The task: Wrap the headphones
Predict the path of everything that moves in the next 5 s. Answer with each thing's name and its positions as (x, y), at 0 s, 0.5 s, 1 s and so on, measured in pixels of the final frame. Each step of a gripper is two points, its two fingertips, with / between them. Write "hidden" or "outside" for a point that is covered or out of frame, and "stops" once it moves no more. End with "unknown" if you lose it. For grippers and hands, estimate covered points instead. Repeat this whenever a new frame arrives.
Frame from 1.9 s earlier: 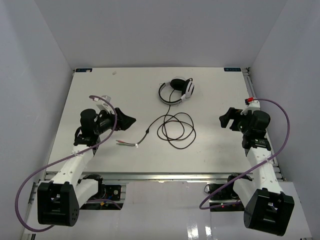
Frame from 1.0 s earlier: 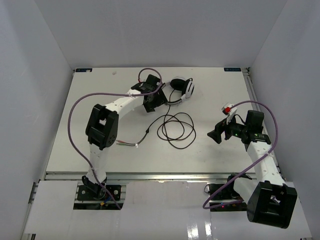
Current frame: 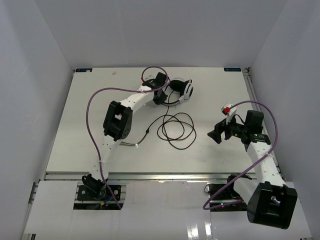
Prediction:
white and black headphones: (175, 92) (170, 97) (157, 79) (148, 79) (149, 82) (148, 91) (151, 113) (167, 119) (170, 124) (170, 130) (169, 134)
black headphone cable: (167, 129) (166, 130) (168, 128) (169, 127) (169, 127) (171, 122) (176, 123) (171, 125) stops
robot's left gripper: (161, 103)/(162, 102) (151, 97)/(151, 97) (135, 73)/(136, 73) (122, 84)/(123, 83) (126, 87)/(126, 86) (124, 94)/(125, 94) (134, 110)/(135, 110) (154, 109)/(154, 109) (162, 113)/(163, 114) (158, 115)/(158, 115) (158, 118)/(158, 118)
robot's right gripper: (208, 133)/(217, 124) (202, 143)/(207, 130) (187, 132)/(190, 118) (168, 115)/(173, 103) (164, 102)/(168, 96) (178, 92)/(179, 92) (195, 78)/(195, 78) (173, 89)/(173, 89) (171, 95)/(171, 95) (173, 91)/(173, 90) (171, 89)/(171, 89)

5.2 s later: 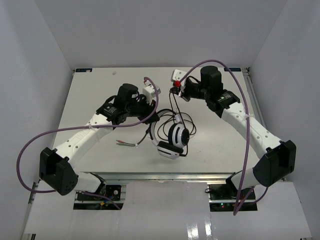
white and black headphones: (170, 134) (172, 131) (170, 129) (170, 123) (169, 103) (160, 74) (150, 70) (145, 71) (151, 86) (156, 102) (161, 118)
black headphone cable: (169, 125) (169, 125) (169, 125) (169, 123) (167, 115) (163, 109) (159, 108) (157, 109) (161, 114) (165, 119) (168, 119)
robot's left gripper: (159, 118)/(160, 119) (161, 115)/(161, 116) (157, 112)/(157, 113) (156, 104)/(156, 104) (154, 84)/(154, 84) (129, 65)/(130, 65) (121, 70)/(122, 70) (115, 73)/(115, 72) (119, 78)/(120, 78) (135, 97)/(136, 97) (143, 109)/(144, 109)
robot's right gripper: (169, 91)/(169, 91) (168, 95)/(168, 95) (169, 98)/(169, 98) (167, 108)/(168, 103) (166, 126)/(164, 115) (168, 138)/(164, 126) (166, 124)/(166, 124) (173, 118)/(173, 118) (172, 95)/(172, 95) (171, 94)/(172, 93) (183, 90)/(184, 89)

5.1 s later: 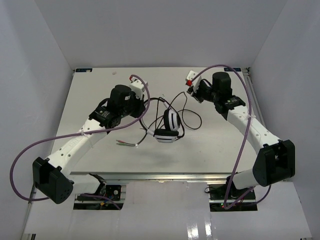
white and black headphones: (162, 121) (171, 104) (168, 100) (164, 91) (165, 80) (156, 66) (151, 71) (159, 103) (166, 117) (171, 107) (171, 95)
black headphone cable: (168, 119) (166, 116) (166, 114) (164, 110) (162, 103) (156, 95) (155, 99) (159, 118) (164, 125) (167, 120) (168, 112)
robot's left gripper: (144, 108)/(145, 108) (153, 90)/(154, 90) (148, 88)/(149, 88) (142, 82)/(142, 82) (143, 78)/(144, 78) (132, 74)/(133, 73) (126, 79)/(126, 79) (141, 98)/(141, 98) (151, 106)/(152, 107) (154, 93)/(155, 93) (149, 84)/(149, 84)
robot's right gripper: (186, 92)/(186, 90) (172, 110)/(173, 102) (186, 89)/(198, 79) (178, 125)/(179, 109) (168, 119)/(172, 106) (168, 120)/(168, 120) (164, 110)/(164, 110) (175, 95)/(176, 93) (181, 98)/(183, 94) (178, 104)/(183, 92) (180, 115)/(183, 101)

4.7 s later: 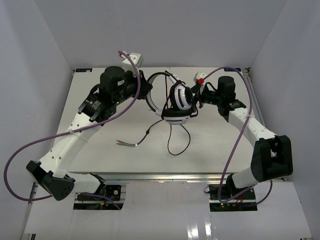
white and black headphones: (171, 98) (171, 93) (171, 81) (163, 66) (151, 71) (155, 110) (162, 120) (171, 98) (164, 65) (146, 65) (155, 105)
black headphone cable: (167, 115) (168, 109) (168, 100) (162, 88) (155, 91) (158, 116) (162, 120) (167, 106) (163, 84) (156, 81) (162, 110)
robot's left gripper: (151, 85)/(152, 86) (149, 83)/(149, 83) (149, 79)/(149, 78) (136, 66)/(136, 66) (125, 73)/(126, 73) (134, 105)/(134, 105) (145, 107)/(146, 107) (154, 83)/(155, 83) (142, 62)/(143, 61) (119, 66)/(120, 65) (137, 97)/(138, 97)
robot's right gripper: (180, 105)/(187, 91) (173, 122)/(173, 107) (165, 119)/(166, 108) (164, 130)/(164, 129) (159, 118)/(159, 118) (173, 99)/(173, 98) (177, 97)/(177, 96) (167, 111)/(167, 110) (161, 125)/(160, 124) (156, 121)/(156, 121) (168, 100)/(168, 100)

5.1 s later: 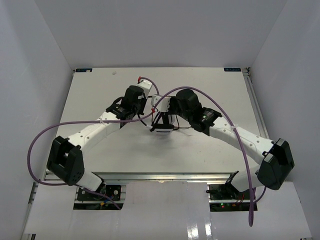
white and black headphones: (158, 116) (159, 120) (168, 108) (173, 85) (162, 77) (155, 97) (156, 118) (158, 118) stops
black headphone cable: (163, 118) (166, 119) (172, 109) (175, 91) (166, 84) (161, 102) (162, 119) (166, 120) stops
robot's left gripper: (140, 104)/(140, 105) (142, 106)/(142, 106) (151, 94)/(152, 94) (151, 74)/(151, 74) (139, 74)/(140, 73) (135, 104)/(135, 104) (138, 121)/(138, 121) (142, 124)/(143, 124) (139, 127)/(152, 124) (130, 113)/(144, 110) (129, 117)/(141, 123)
robot's right gripper: (171, 98)/(171, 98) (179, 96)/(179, 96) (169, 111)/(169, 109) (169, 116)/(169, 113) (169, 116)/(169, 116) (163, 124)/(163, 124) (166, 127)/(166, 127) (169, 123)/(169, 123) (170, 121)/(170, 111) (183, 119)/(190, 104) (198, 115)/(212, 109)

